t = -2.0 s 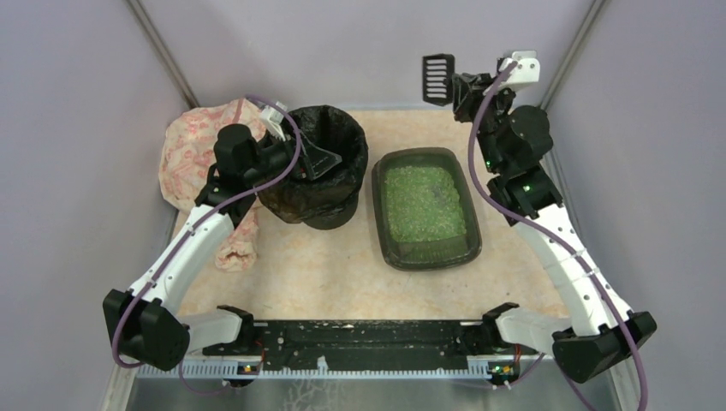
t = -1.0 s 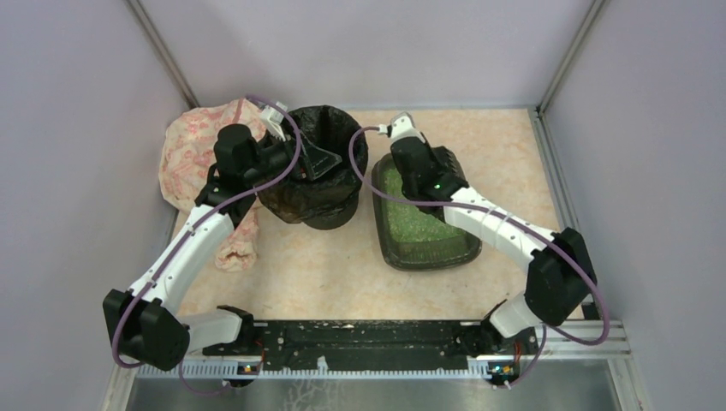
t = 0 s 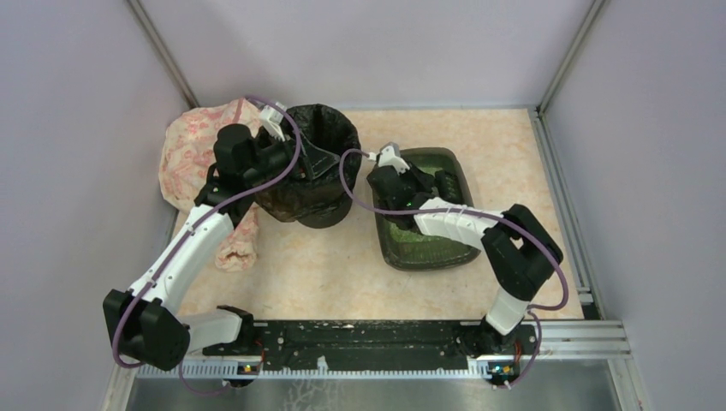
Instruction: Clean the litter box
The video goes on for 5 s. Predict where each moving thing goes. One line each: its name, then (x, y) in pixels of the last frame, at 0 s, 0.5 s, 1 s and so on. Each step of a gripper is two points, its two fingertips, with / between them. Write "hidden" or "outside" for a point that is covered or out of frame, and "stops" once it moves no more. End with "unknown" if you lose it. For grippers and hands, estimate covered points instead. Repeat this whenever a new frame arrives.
black slotted litter scoop: (439, 185) (443, 185) (448, 186) (446, 186) (428, 186) (423, 186) (431, 186) (441, 193) stops
robot's right gripper: (429, 177)/(432, 175) (426, 181)/(430, 180) (437, 173)/(441, 172) (448, 168)/(452, 168) (429, 173)/(432, 173) (422, 178)/(425, 178) (438, 173)/(441, 174) (463, 181)/(465, 182) (470, 184)/(471, 186) stops

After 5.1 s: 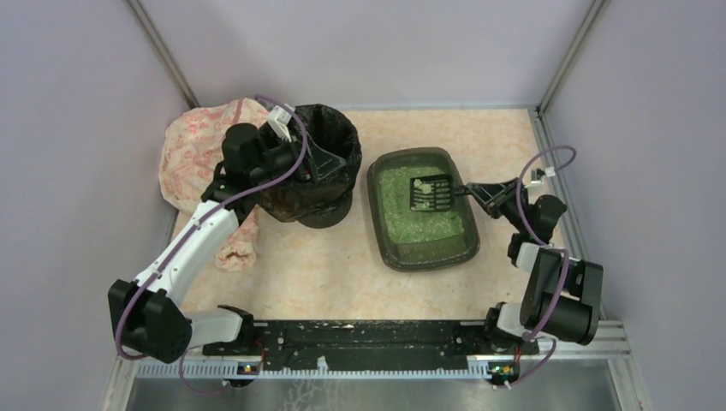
black slotted litter scoop: (444, 192) (449, 174) (450, 154) (446, 132) (398, 107) (349, 113) (325, 127) (374, 115) (437, 118) (427, 156) (426, 159)
green litter clumps: (422, 186) (428, 168) (429, 147) (424, 124) (375, 103) (331, 120) (311, 139) hidden hidden hidden hidden
robot's right gripper: (470, 184)/(471, 186) (476, 184)/(476, 186) (483, 169)/(483, 171) (476, 125)/(477, 127) (425, 93)/(425, 96) (358, 90)/(361, 91) (322, 109)/(326, 107) (402, 82)/(405, 82) (457, 110)/(460, 111) (424, 143)/(428, 142) (423, 142)/(426, 140)

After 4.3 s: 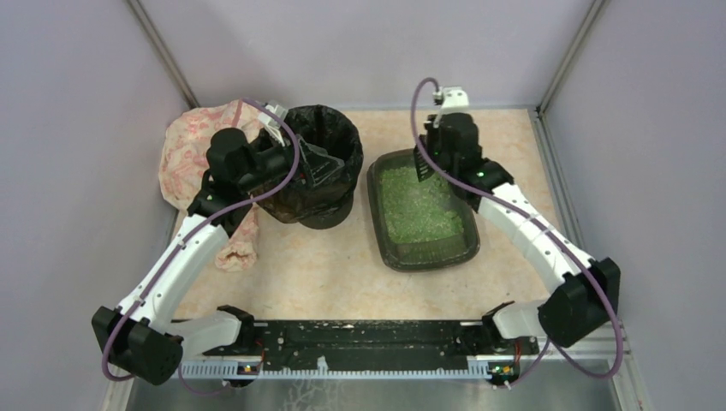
black slotted litter scoop: (428, 154) (426, 158) (425, 161) (429, 173) (428, 179) (430, 179) (428, 178) (423, 178) (419, 181) stops
robot's right gripper: (430, 136)/(434, 136) (427, 145)/(431, 143) (420, 148)/(423, 146) (417, 160)/(420, 158) (418, 160)/(422, 159) (425, 152)/(428, 152) (425, 148)/(428, 148) (420, 154)/(423, 154) (429, 169)/(431, 169) (419, 175)/(421, 176) (424, 176)/(426, 177)

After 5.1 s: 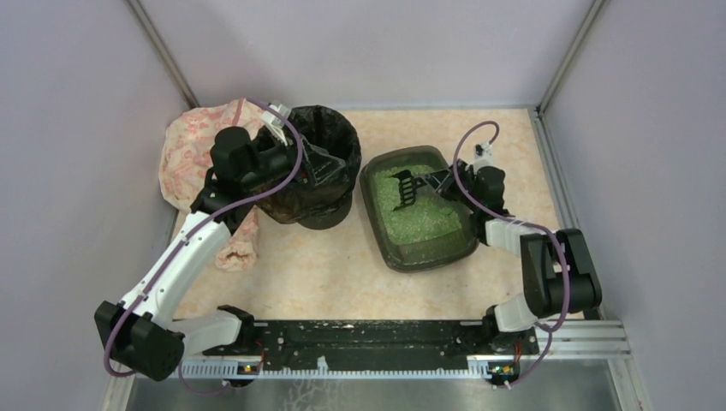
black slotted litter scoop: (416, 186) (426, 187) (431, 187) (441, 184) (442, 185) (431, 187) (425, 193) (430, 185) (416, 163) (370, 138) (329, 118)
green litter clumps: hidden (407, 192) (411, 189) (423, 184) (423, 190) (414, 196) (409, 199) (414, 190) (399, 170) (356, 151) (318, 134)
robot's right gripper: (425, 175)/(427, 176) (449, 177)/(450, 179) (466, 178)/(466, 179) (466, 180)/(466, 181) (468, 178)/(468, 180) (457, 180)/(458, 181) (462, 181)/(462, 183) (454, 185)/(454, 187) (459, 149)/(459, 151) (414, 114)/(414, 115) (352, 95)/(353, 96)

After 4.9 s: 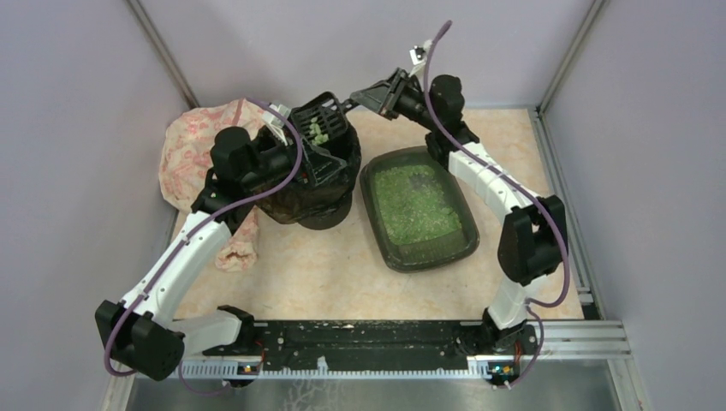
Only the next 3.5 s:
black slotted litter scoop: (329, 116) (326, 132) (322, 118) (421, 119) (423, 174) (421, 190) (421, 196) (421, 200)
robot's right gripper: (351, 96)/(353, 97) (324, 115)/(328, 113) (327, 103)/(331, 100) (447, 97)/(451, 97) (434, 170)/(437, 170) (417, 173)/(445, 179) (477, 161)/(508, 174) (469, 180)/(498, 192)

